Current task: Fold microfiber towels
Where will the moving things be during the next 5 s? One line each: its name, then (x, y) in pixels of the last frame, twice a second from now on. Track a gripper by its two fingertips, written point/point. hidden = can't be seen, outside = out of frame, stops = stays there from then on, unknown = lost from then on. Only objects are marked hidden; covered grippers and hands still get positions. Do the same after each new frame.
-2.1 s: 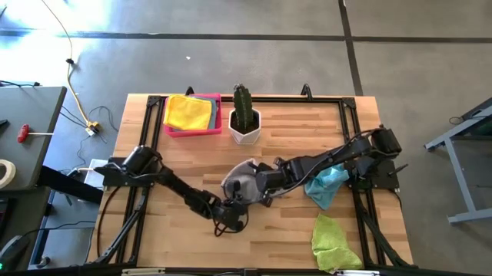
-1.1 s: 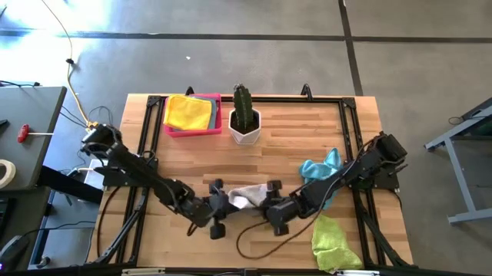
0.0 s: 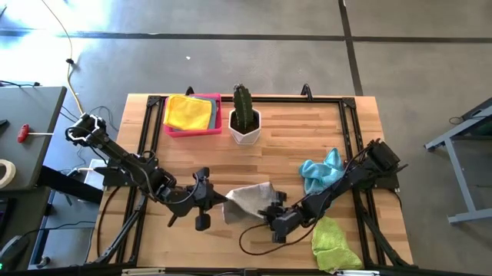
grey microfiber towel: (249, 202) (248, 202) (237, 175) (240, 182) (246, 197) (249, 205) (249, 207) (251, 186) (253, 196) (239, 169) (236, 146)
robot's left gripper: (227, 200)/(227, 200) (222, 201)/(222, 201) (210, 158)/(210, 158) (206, 176)/(206, 176) (218, 235)/(218, 235) (224, 202)/(224, 202) (224, 217)/(224, 217) (228, 212)/(228, 212) (228, 185)/(228, 185) (219, 147)/(219, 147) (215, 160)/(215, 160)
robot's right gripper: (264, 222)/(265, 214) (271, 215)/(271, 214) (275, 163)/(275, 163) (273, 168)/(273, 168) (275, 226)/(275, 226) (272, 189)/(272, 189) (275, 212)/(275, 212) (271, 199)/(271, 199) (275, 173)/(275, 173) (271, 146)/(271, 146) (277, 155)/(277, 155)

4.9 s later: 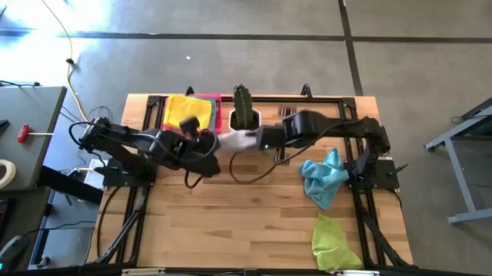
grey microfiber towel: (235, 143) (239, 159) (243, 176) (246, 189) (247, 188) (247, 187) (246, 186) (244, 186) (245, 186) (246, 188) (250, 188)
robot's left gripper: (215, 141)/(215, 141) (222, 217)/(222, 217) (219, 211)/(219, 211) (214, 184)/(214, 184) (212, 179)/(212, 179) (211, 176)/(212, 178) (202, 172)/(205, 180) (213, 187)/(214, 194) (215, 191)/(217, 196) (219, 195)/(220, 200) (220, 196)/(221, 201)
robot's right gripper: (276, 136)/(276, 136) (282, 214)/(282, 214) (276, 207)/(276, 207) (270, 176)/(270, 176) (267, 172)/(266, 168) (273, 174)/(274, 167) (281, 178)/(283, 170) (276, 181)/(280, 177) (274, 183)/(282, 180) (270, 187)/(276, 183) (273, 185)/(275, 184)

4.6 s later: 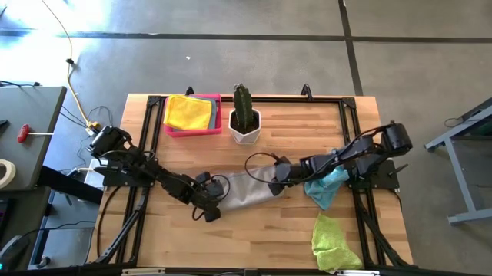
grey microfiber towel: (246, 188) (251, 188) (255, 188) (256, 189) (243, 191) (231, 191) (218, 192) (208, 194) (205, 196) stops
robot's left gripper: (220, 196)/(221, 200) (220, 197)/(221, 201) (225, 208)/(226, 213) (222, 220)/(222, 225) (219, 218)/(219, 223) (212, 209)/(213, 214) (207, 198)/(208, 203) (198, 199)/(199, 204) (182, 219)/(182, 224) (181, 221)/(181, 226) (193, 208)/(194, 213)
robot's right gripper: (270, 187)/(276, 183) (274, 184)/(274, 184) (284, 180)/(284, 179) (281, 177)/(281, 177) (259, 192)/(259, 192) (244, 189)/(244, 189) (229, 188)/(229, 188) (216, 194)/(216, 194) (207, 198)/(208, 197) (199, 213)/(203, 205) (224, 191)/(228, 183)

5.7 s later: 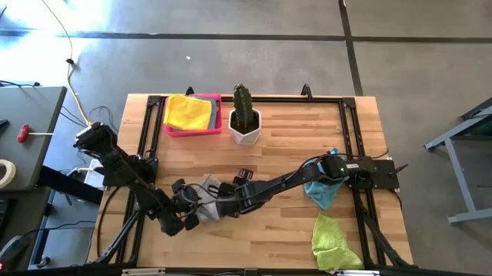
robot's left gripper: (201, 199)/(203, 204) (199, 211)/(201, 215) (186, 203)/(189, 207) (191, 200)/(194, 204) (197, 191)/(200, 196) (197, 189)/(200, 194) (189, 188)/(192, 193) (189, 186)/(194, 194) (195, 184)/(202, 192) (202, 194)/(209, 202) (208, 195)/(211, 199)
robot's right gripper: (231, 193)/(234, 184) (245, 187)/(246, 179) (257, 189)/(259, 181) (280, 174)/(280, 166) (296, 159)/(296, 152) (297, 159)/(299, 153) (299, 161)/(301, 156) stops

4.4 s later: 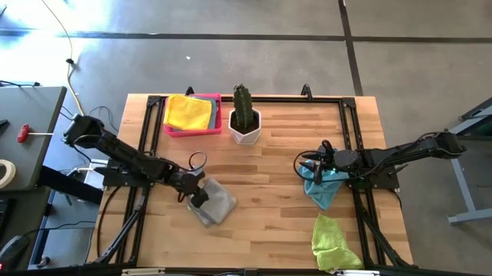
grey microfiber towel: (211, 202) (209, 199) (206, 196) (204, 182) (197, 130) (197, 115) stops
robot's left gripper: (200, 192)/(207, 200) (208, 194)/(212, 199) (209, 200)/(209, 200) (202, 171)/(202, 171) (197, 119)/(197, 119) (194, 103)/(194, 103) (194, 100)/(194, 101) (196, 90)/(199, 100) (229, 148)/(233, 159) (249, 201)/(249, 214) (254, 221)/(253, 234)

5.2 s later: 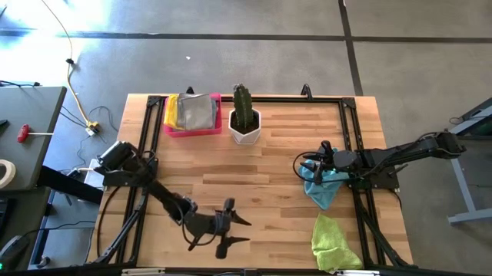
blue microfiber towel: (324, 179) (324, 179) (324, 179) (324, 179) (324, 179) (324, 179) (301, 180) (279, 182) (275, 182) stops
robot's left gripper: (252, 226)/(250, 239) (251, 226)/(249, 239) (253, 221)/(252, 234) (254, 215)/(254, 228) (257, 209)/(256, 222) (256, 210)/(256, 223) (253, 218)/(252, 232) (249, 220)/(248, 234) (249, 210)/(248, 223) stops
robot's right gripper: (300, 163)/(302, 157) (298, 152)/(300, 150) (298, 158)/(298, 154) (296, 180)/(294, 174) (295, 190)/(297, 185) (319, 188)/(325, 183) (292, 194)/(295, 188) (268, 196)/(269, 188) (282, 216)/(280, 206) (276, 212)/(275, 204) (273, 208)/(273, 208)

